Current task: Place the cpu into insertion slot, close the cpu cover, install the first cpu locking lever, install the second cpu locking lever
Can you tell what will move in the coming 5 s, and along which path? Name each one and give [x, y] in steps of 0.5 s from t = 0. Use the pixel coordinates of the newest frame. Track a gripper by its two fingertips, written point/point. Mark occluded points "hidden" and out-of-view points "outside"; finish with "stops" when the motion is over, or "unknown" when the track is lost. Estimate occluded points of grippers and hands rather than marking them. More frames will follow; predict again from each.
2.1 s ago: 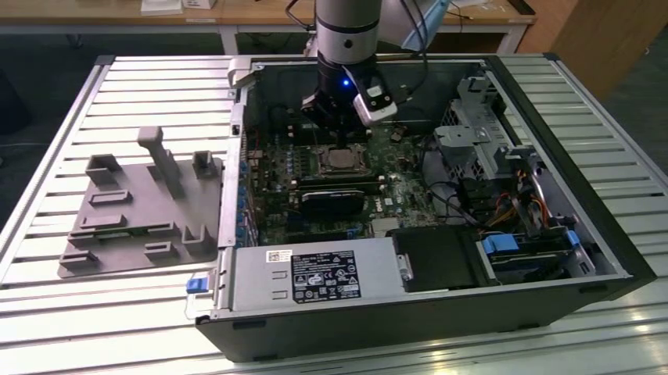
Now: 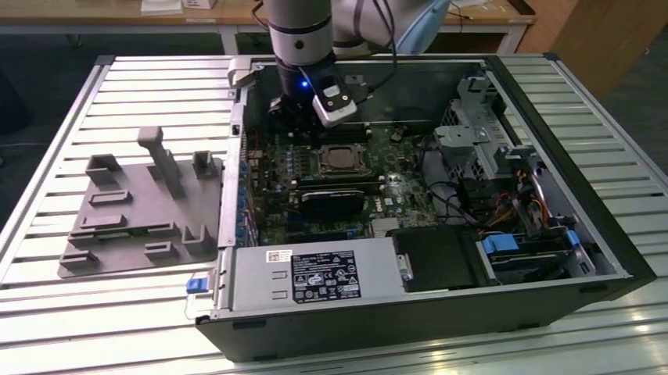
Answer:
gripper: [319, 149]/[318, 149] [315, 149]/[315, 149] [311, 149]/[311, 149] [310, 146]/[310, 146] [311, 142]/[310, 142] [310, 138]/[310, 138] [307, 136]/[307, 136] [306, 130]/[306, 130] [306, 128]/[306, 128] [312, 128]/[312, 128] [323, 127]/[323, 127]

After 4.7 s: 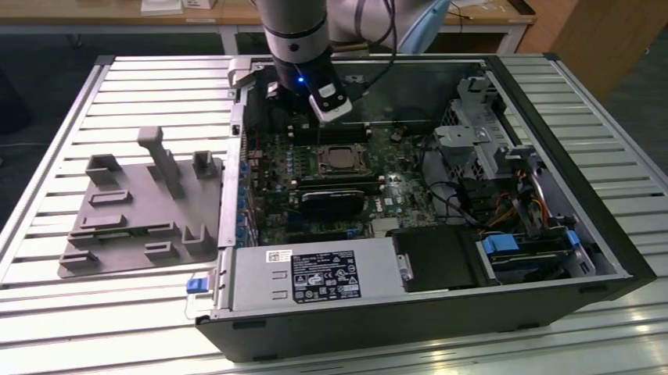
metal cpu locking lever: [319, 131] [325, 134] [331, 137] stops
gripper: [317, 127]/[317, 127] [328, 127]/[328, 127] [334, 127]/[334, 127] [337, 128]/[337, 128] [341, 129]/[341, 129] [343, 131]/[343, 131] stops

